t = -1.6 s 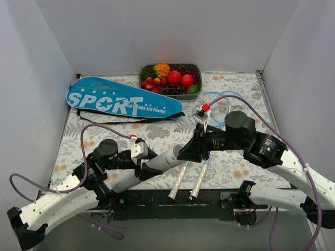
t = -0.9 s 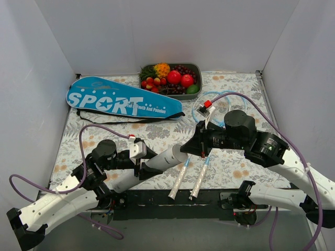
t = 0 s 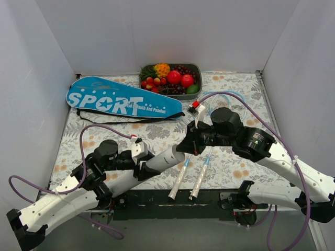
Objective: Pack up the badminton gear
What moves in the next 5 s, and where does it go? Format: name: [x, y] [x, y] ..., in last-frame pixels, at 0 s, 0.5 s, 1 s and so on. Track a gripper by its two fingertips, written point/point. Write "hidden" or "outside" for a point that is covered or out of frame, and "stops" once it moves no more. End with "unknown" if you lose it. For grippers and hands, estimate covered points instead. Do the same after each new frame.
white shuttlecock tube: [145, 170] [145, 171] [144, 172] [146, 169] [150, 155] [140, 142] [113, 147] [98, 153] stops
robot's left gripper: [159, 160]/[161, 172] [158, 159]/[161, 171] [159, 162]/[161, 174] [160, 163]/[161, 175] [167, 143]/[171, 155] [154, 123]/[160, 133] [133, 135]/[140, 143] [114, 138]/[125, 147] [108, 120]/[125, 130] [111, 102]/[125, 115] [123, 101]/[139, 110]
robot's right gripper: [175, 149]/[175, 149] [171, 145]/[171, 145] [178, 153]/[178, 153] [177, 165]/[177, 165] [204, 148]/[204, 148] [214, 151]/[214, 151] [208, 157]/[208, 157] [203, 161]/[203, 161] [193, 160]/[197, 158] [190, 160]/[194, 157] [191, 134]/[200, 132]

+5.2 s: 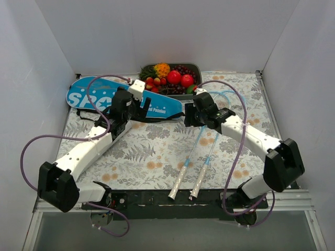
blue racket bag: [118, 99] [118, 99] [118, 99] [121, 95] [140, 71] [168, 63] [184, 70] [199, 78] [195, 87] [166, 105] [147, 117]
robot's left gripper: [127, 99]/[145, 106] [141, 114]/[156, 120] [139, 117]/[155, 124] [140, 118]/[155, 125] [139, 118]/[154, 125] [136, 116]/[151, 124] [134, 116]/[150, 125] [134, 117]/[149, 126] [133, 119]/[149, 127] [133, 121]/[148, 129] [133, 123]/[148, 131]
robot's right gripper: [185, 122]/[195, 121] [180, 100]/[190, 99] [176, 111]/[183, 111] [177, 106]/[177, 106] [180, 68]/[180, 68] [196, 61]/[196, 61] [224, 55]/[224, 55] [250, 75]/[250, 75] [242, 95]/[242, 95] [210, 135]/[210, 135] [205, 145]/[205, 145]

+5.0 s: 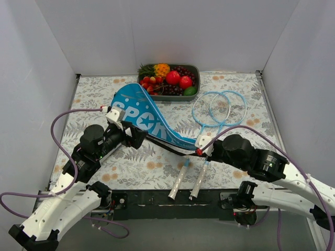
blue racket bag: [147, 117] [142, 114] [133, 109] [138, 126] [129, 140] stops
robot's left gripper: [133, 123]/[148, 131] [132, 123]/[147, 131] [129, 121]/[145, 129] [115, 119]/[133, 127] [115, 122]/[133, 129] [119, 124]/[136, 130] [125, 125]/[141, 132] [131, 129]/[146, 136] [133, 131]/[147, 139] [136, 133]/[150, 141] [137, 132]/[150, 140]
robot's right gripper: [205, 145]/[205, 145] [193, 136]/[193, 136] [178, 114]/[178, 114] [185, 136]/[185, 136] [189, 164]/[191, 154] [183, 162]/[193, 139] [169, 138]/[182, 123] [164, 122]/[172, 117] [154, 126]/[158, 124] [148, 135]/[150, 134] [146, 140]/[146, 140]

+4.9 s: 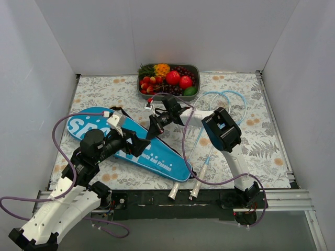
blue racket bag: [126, 142] [140, 131] [148, 93] [172, 99] [162, 99] [165, 105] [164, 121] stops
robot's left gripper: [137, 132]/[150, 140] [131, 129]/[146, 138] [123, 125]/[138, 136] [120, 126]/[137, 134] [121, 125]/[138, 135] [124, 127]/[140, 137] [136, 133]/[151, 142] [146, 144]/[160, 153] [148, 155]/[162, 165] [147, 157]/[159, 164] [154, 163]/[158, 167]
robot's right gripper: [146, 140]/[146, 140] [142, 124]/[142, 124] [157, 101]/[157, 101] [165, 100]/[165, 100] [146, 80]/[146, 80] [161, 136]/[162, 135] [165, 134]/[178, 131] [189, 139]/[204, 136] [195, 153]/[209, 149] [196, 155]/[209, 151] [195, 157]/[208, 154]

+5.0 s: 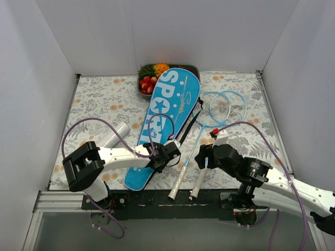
blue racket bag: [164, 122] [171, 121] [173, 113] [174, 107] [174, 108] [173, 107] [172, 107] [172, 104] [172, 106] [169, 113] [169, 113]
blue badminton racket: [199, 139] [199, 139] [199, 139] [199, 139] [199, 139] [197, 139] [212, 134] [210, 145] [198, 152] [186, 143] [177, 120]
robot's left gripper: [154, 164]/[158, 166] [161, 162]/[162, 162] [159, 145]/[160, 146] [158, 134]/[159, 134] [158, 132]/[159, 132] [156, 131]/[157, 131] [153, 129]/[154, 129] [156, 122]/[157, 122] [158, 122]/[159, 122] [154, 138]/[154, 139] [158, 141]/[159, 141]
robot's right gripper: [195, 158]/[208, 154] [196, 158]/[208, 154] [200, 156]/[215, 154] [197, 146]/[211, 147] [191, 141]/[201, 143] [196, 142]/[196, 142] [211, 138]/[211, 138] [212, 147]/[212, 147] [198, 158]/[198, 158] [185, 142]/[185, 142] [176, 118]/[176, 118]

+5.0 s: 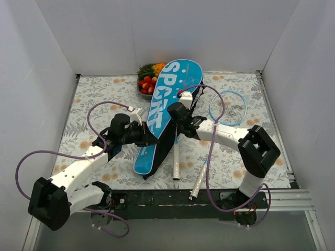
blue racket bag: [169, 113] [163, 108] [166, 110] [170, 110] [170, 110] [170, 110] [170, 110] [163, 107] [148, 111] [141, 116] [147, 122]
blue badminton racket: [176, 119] [170, 114] [172, 115] [175, 115] [175, 115] [175, 115] [175, 115] [167, 110] [150, 112] [142, 116] hidden
robot's left gripper: [159, 141]/[159, 141] [163, 135]/[163, 135] [163, 138]/[164, 138] [163, 138]/[164, 138] [163, 138]/[164, 138] [163, 138]/[164, 138] [163, 138]/[164, 138] [163, 139]/[164, 139] [163, 137]/[163, 137] [162, 140]/[163, 141] [161, 143]/[161, 143]
robot's right gripper: [176, 117]/[176, 117] [167, 108]/[171, 109] [176, 119]/[185, 119] [181, 159]/[188, 158] [180, 165]/[186, 165] [175, 160]/[181, 161] [172, 160]/[175, 160] [173, 156]/[176, 156] [160, 152]/[163, 152] [154, 158]/[159, 157] [159, 156]/[166, 151]

